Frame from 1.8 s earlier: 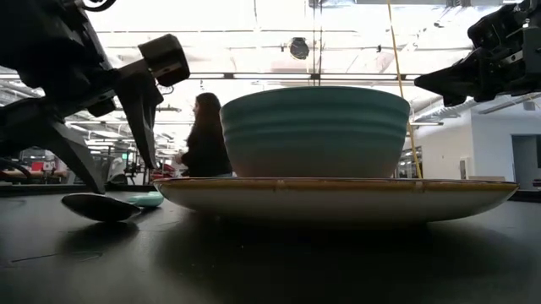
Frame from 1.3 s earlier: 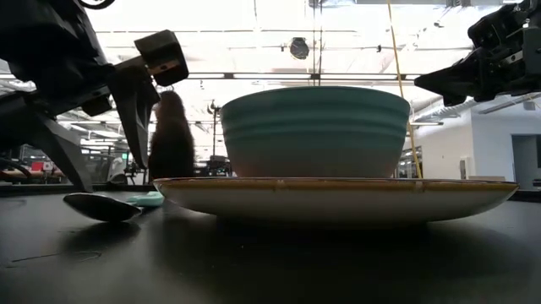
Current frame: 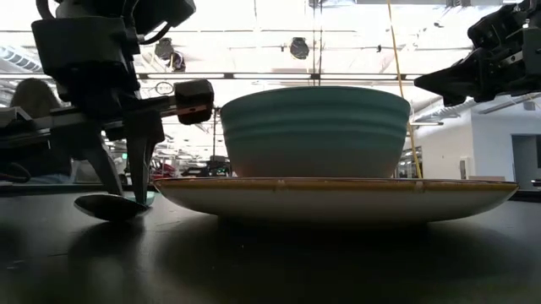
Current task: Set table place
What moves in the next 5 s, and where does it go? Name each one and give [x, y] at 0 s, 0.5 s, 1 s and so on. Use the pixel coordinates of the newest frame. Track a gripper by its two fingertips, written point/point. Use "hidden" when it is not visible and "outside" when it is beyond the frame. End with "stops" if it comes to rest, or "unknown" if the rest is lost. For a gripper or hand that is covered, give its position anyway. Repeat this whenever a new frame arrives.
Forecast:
spoon with mint-green handle: [122, 204] [121, 176] [129, 114] [188, 77] [232, 57] [254, 71] [279, 73] [285, 62] [293, 75] [298, 87] [294, 92]
left gripper: [123, 203]/[141, 203] [120, 181]/[136, 181] [125, 146]/[139, 143] [189, 90]/[201, 83] [233, 61]/[243, 54] [251, 79]/[258, 75] [270, 79]/[281, 74] [276, 68]/[287, 64] [287, 80]/[298, 77] [295, 90]/[306, 88] [290, 94]/[302, 91]

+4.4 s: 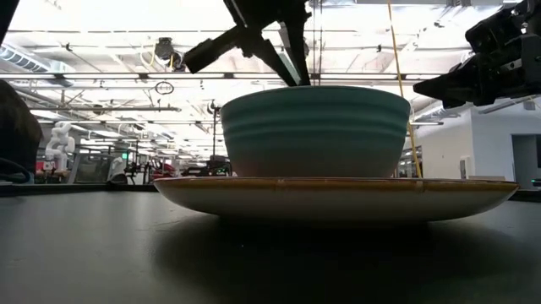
spoon with mint-green handle: [299, 86] [295, 91] [292, 95] [291, 98] [287, 100] [282, 103] [287, 104] hidden hidden hidden hidden
left gripper: [296, 89]/[307, 87] [291, 93]/[303, 90] [289, 96]/[301, 93] [288, 98]/[300, 94] [282, 103]/[294, 99] [271, 112]/[283, 107] [272, 110]/[287, 105] [270, 112]/[286, 102] [270, 113]/[286, 101] stops

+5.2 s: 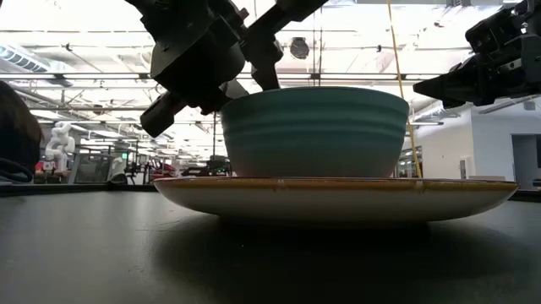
left gripper: [264, 114]/[285, 101] [261, 114]/[285, 101] [275, 103]/[294, 92] outside outside outside outside outside outside outside [167, 2]/[172, 0]

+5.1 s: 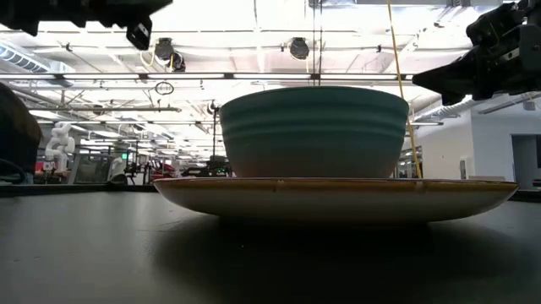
left gripper: [167, 2]/[172, 0] [149, 11]/[153, 9] [126, 19]/[129, 16] [115, 36]/[118, 33] [114, 51]/[118, 48] stops
right gripper: [412, 79]/[414, 81] [412, 66]/[414, 69] [415, 53]/[418, 55] [419, 44]/[423, 47] [422, 40]/[425, 44] [422, 38]/[425, 42] stops

